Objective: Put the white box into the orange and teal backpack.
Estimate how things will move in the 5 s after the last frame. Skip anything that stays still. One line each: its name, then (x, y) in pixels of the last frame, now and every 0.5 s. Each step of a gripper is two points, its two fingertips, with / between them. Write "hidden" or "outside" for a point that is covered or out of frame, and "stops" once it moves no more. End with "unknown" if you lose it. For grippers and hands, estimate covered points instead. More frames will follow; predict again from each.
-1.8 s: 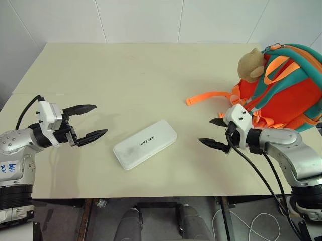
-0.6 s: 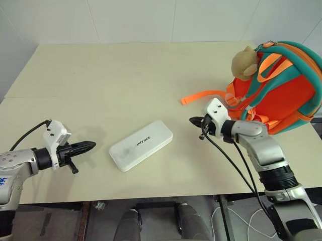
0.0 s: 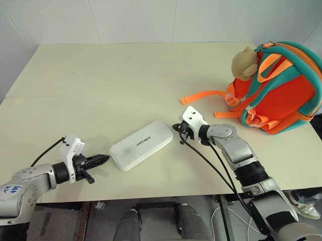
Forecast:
white box: (141, 146) (147, 145) (148, 148) (146, 149) (144, 150) (144, 150) (144, 150) (146, 151) (150, 155) (156, 157) (158, 157)
left gripper: (109, 156)/(109, 158) (117, 153)/(117, 155) (116, 149)/(116, 151) (109, 141)/(109, 142) (113, 137)/(113, 138) (121, 142)/(122, 143) (116, 147)/(116, 148) (113, 151)/(113, 152) (117, 152)/(117, 154) (123, 153)/(123, 155) (116, 151)/(117, 153)
right gripper: (173, 126)/(172, 127) (175, 126)/(174, 127) (178, 136)/(178, 138) (177, 140)/(177, 142) (176, 144)/(176, 145) (176, 145)/(176, 146) (176, 145)/(176, 146) (178, 146)/(177, 148) (183, 151)/(183, 153) (190, 155)/(189, 156) (202, 154)/(201, 157)

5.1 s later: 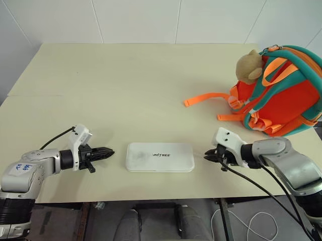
white box: (158, 157) (158, 157) (158, 157) (162, 156) (163, 155) (164, 154) (164, 155) (164, 153) (166, 137) (163, 113) (144, 92)
orange and teal backpack: (279, 90) (279, 90) (279, 90) (279, 90) (282, 93) (283, 93) (283, 93) (283, 93) (283, 93) (280, 90) (262, 89)
tan plush toy zipper charm: (246, 66) (246, 66) (246, 66) (246, 66) (249, 68) (251, 69) (251, 69) (251, 69) (251, 69) (249, 63) (224, 67)
left gripper: (113, 150)/(115, 152) (119, 146)/(128, 152) (119, 153)/(124, 152) (129, 155)/(136, 150) (137, 156)/(146, 149) (142, 155)/(148, 151) (142, 157)/(148, 154) (141, 154)/(147, 151) (146, 139)/(151, 136) (145, 117)/(148, 113) (129, 97)/(132, 93)
right gripper: (205, 153)/(204, 157) (211, 141)/(203, 160) (209, 141)/(202, 160) (205, 141)/(198, 160) (201, 141)/(195, 160) (202, 142)/(197, 161) (216, 141)/(206, 158) (242, 124)/(224, 134) (267, 100)/(246, 105) (258, 88)/(243, 89) (218, 87)/(213, 88)

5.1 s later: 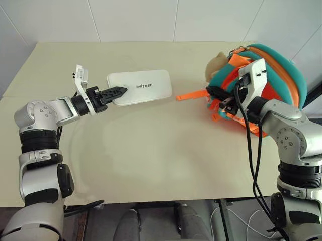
white box: (140, 88) (133, 82) (128, 76) (116, 52) (140, 84) (148, 96) (179, 101) hidden hidden hidden hidden
orange and teal backpack: (258, 89) (231, 103) (210, 115) (212, 109) (211, 110) (211, 109) (213, 108) (210, 106) (205, 108) stops
tan plush toy zipper charm: (218, 68) (190, 95) (170, 117) (181, 114) (180, 119) (175, 115) (176, 113) (162, 105) (160, 109) (170, 112) (171, 112)
left gripper: (125, 93)/(128, 89) (117, 89)/(119, 84) (109, 83)/(112, 79) (88, 72)/(90, 67) (112, 96)/(115, 94) (121, 98)/(124, 101) (155, 99)/(159, 102) (183, 97)/(186, 107) (168, 95)/(171, 118) (160, 103)/(164, 129) (167, 104)/(170, 121)
right gripper: (209, 87)/(206, 88) (200, 117)/(197, 118) (196, 143)/(194, 144) (207, 135)/(205, 136) (203, 133)/(201, 134) (202, 132)/(200, 133) (199, 130)/(197, 131) (194, 128)/(192, 130) (192, 129)/(190, 130) stops

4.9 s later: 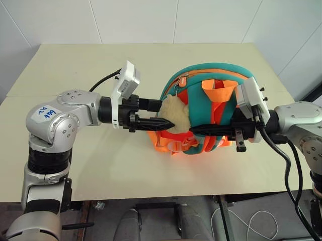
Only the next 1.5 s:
tan plush toy zipper charm: (174, 114) (156, 100) (138, 114) (142, 127)
left gripper: (171, 106)/(175, 125) (149, 95)/(152, 104) (133, 109)/(135, 117) (140, 122)/(141, 129)
right gripper: (191, 129)/(189, 130) (185, 130)/(183, 132) (184, 132)/(182, 133) (185, 133)/(183, 134)

